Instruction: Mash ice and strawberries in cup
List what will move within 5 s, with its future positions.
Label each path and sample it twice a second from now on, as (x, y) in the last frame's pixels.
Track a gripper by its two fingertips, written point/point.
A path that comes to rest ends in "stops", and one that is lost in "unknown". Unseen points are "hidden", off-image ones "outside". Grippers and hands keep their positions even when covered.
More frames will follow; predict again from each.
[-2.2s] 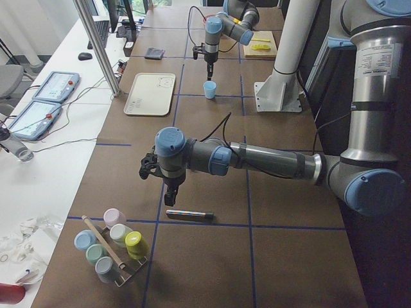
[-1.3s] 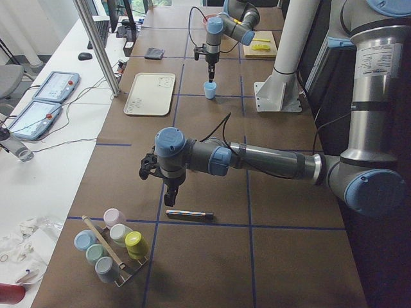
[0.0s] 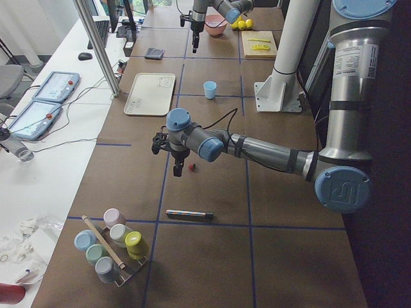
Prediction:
red strawberry: (192, 167) hidden hidden hidden hidden hidden hidden (192, 166) (194, 145) (197, 117) (200, 89)
robot's left gripper: (179, 176)/(183, 158) (186, 167)/(188, 152) (191, 169)/(193, 155) (191, 171)/(193, 156) (192, 173)/(193, 159) (192, 174)/(194, 161) (192, 172)/(194, 162) (192, 169)/(193, 164) (189, 156)/(190, 151) (186, 118)/(186, 113) (199, 92)/(199, 88)
robot's right gripper: (193, 53)/(193, 45) (188, 28)/(186, 21) (191, 15)/(188, 8) (192, 13)/(190, 7) (192, 14)/(190, 7) (192, 14)/(189, 7) (191, 14)/(189, 7) (191, 14)/(189, 7) (192, 14)/(190, 7) (195, 10)/(193, 4) (202, 1)/outside

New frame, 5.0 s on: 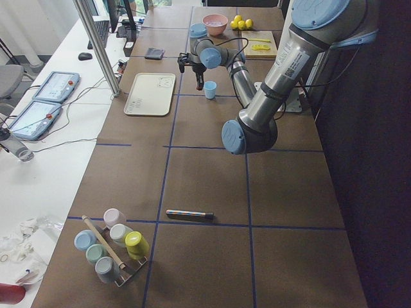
red strawberry: (200, 89) (205, 82) hidden hidden hidden hidden hidden hidden hidden hidden hidden
robot's left gripper: (199, 92)/(199, 88) (205, 82)/(205, 78) (211, 82)/(211, 79) (214, 84)/(213, 81) (213, 85)/(212, 80) (211, 88)/(209, 78) (200, 95)/(200, 84) (184, 115)/(186, 103) (166, 145)/(171, 132) (158, 183)/(165, 166) (160, 209)/(167, 191)

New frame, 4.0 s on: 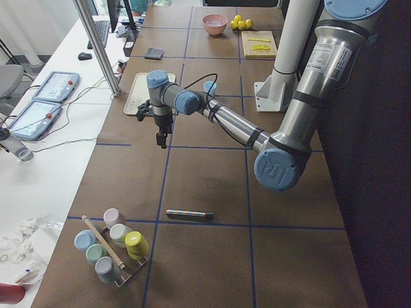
robot's left gripper: (165, 148)/(170, 134) (158, 185)/(165, 168) (160, 211)/(167, 192) (159, 219)/(164, 200) (166, 222)/(169, 203) (173, 224)/(177, 206) (177, 226)/(181, 207) (176, 222)/(179, 204) (176, 220)/(179, 204) (178, 219)/(180, 206) (178, 217)/(180, 209)

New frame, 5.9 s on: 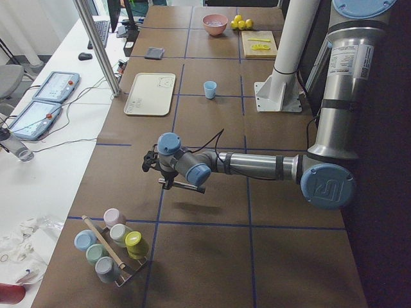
steel muddler with black tip: (182, 185) (179, 157) (176, 129) (174, 101) (187, 82) (198, 68) (199, 71) (199, 73) (200, 75) stops
robot's left gripper: (171, 189)/(172, 184) (158, 153)/(161, 148) (157, 124)/(161, 120) (163, 96)/(167, 92) (183, 71)/(187, 68) (191, 57)/(195, 54) (192, 57)/(196, 54) (191, 63)/(195, 60) (191, 66)/(195, 63) (193, 65)/(197, 62) (196, 66)/(200, 63)

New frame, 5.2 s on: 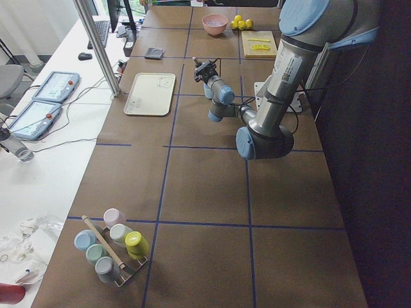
steel muddler with black tip: (203, 75) (203, 77) (203, 78) (202, 79) (202, 80) (199, 77) (193, 72) (188, 67) (180, 73) (173, 85) (180, 116)
robot's left gripper: (196, 66)/(200, 63) (195, 67)/(199, 64) (195, 69)/(198, 66) (195, 71)/(198, 68) (195, 72)/(198, 69) (195, 72)/(198, 69) (188, 67)/(192, 64) (179, 58)/(183, 55) (172, 61)/(176, 56) (161, 84)/(163, 79) (164, 117)/(164, 111)

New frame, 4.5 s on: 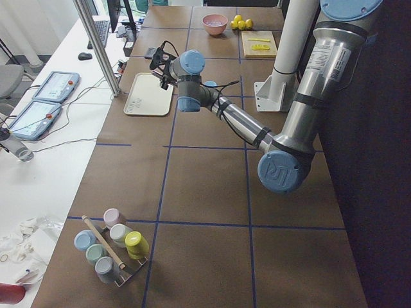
steel muddler with black tip: (173, 82) (179, 114) (186, 145) (196, 167) (196, 186) (196, 204) (196, 207) stops
robot's left gripper: (162, 81)/(164, 76) (163, 114)/(164, 108) (174, 150)/(175, 144) (183, 172)/(184, 166) (187, 195)/(187, 189) (185, 209)/(185, 203) (183, 211)/(184, 205) (183, 215)/(184, 210) (183, 212)/(184, 207) (183, 215)/(184, 205) (181, 218)/(184, 199)

